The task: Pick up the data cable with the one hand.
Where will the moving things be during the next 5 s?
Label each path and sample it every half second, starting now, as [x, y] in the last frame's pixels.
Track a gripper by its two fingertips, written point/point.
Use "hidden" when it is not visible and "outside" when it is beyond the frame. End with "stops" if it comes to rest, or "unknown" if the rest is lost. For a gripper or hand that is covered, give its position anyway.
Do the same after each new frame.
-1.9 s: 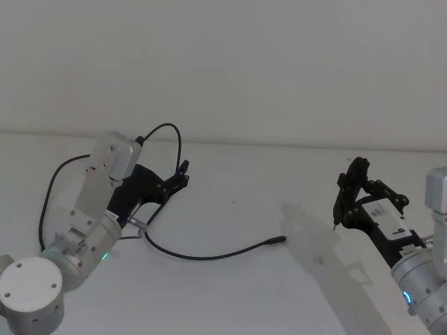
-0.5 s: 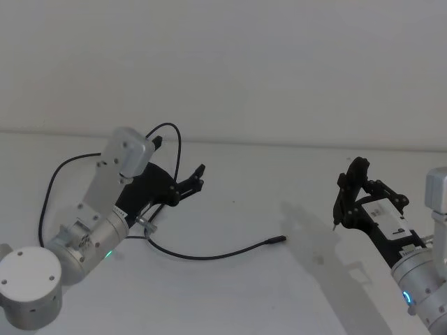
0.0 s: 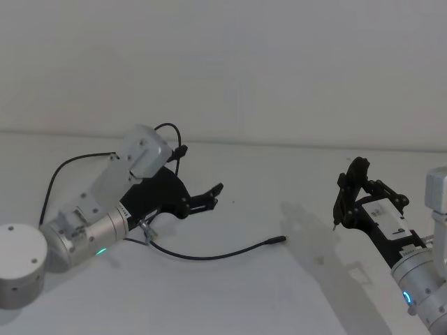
left gripper: [186, 147]/[221, 185] [201, 172]/[226, 218] [209, 190]/[230, 236] [211, 198]/[231, 243] [213, 207]/[233, 250] [214, 216]/[235, 258] [215, 216]/[235, 258] [216, 218]/[235, 257] [218, 223]/[232, 252] [220, 225]/[231, 246] [223, 224]/[231, 239]

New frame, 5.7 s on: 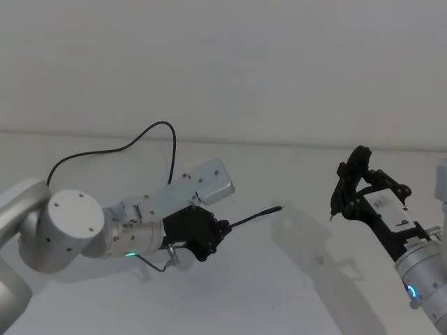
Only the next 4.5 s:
black data cable: [159, 190] [163, 190] [168, 189] stops
black test pen: [350, 181] [349, 171] [349, 162] [344, 159] [336, 161] [333, 160] [335, 161] [335, 163] stops
left gripper: [228, 223]/[230, 229] [233, 221]/[235, 227] [238, 219]/[240, 225] stops
right gripper: [342, 166]/[358, 165] [343, 156]/[359, 155] [344, 146]/[359, 146] [339, 143]/[355, 143] [331, 144]/[346, 144] [327, 144]/[342, 143] [329, 144]/[345, 143] [328, 147]/[344, 145] stops

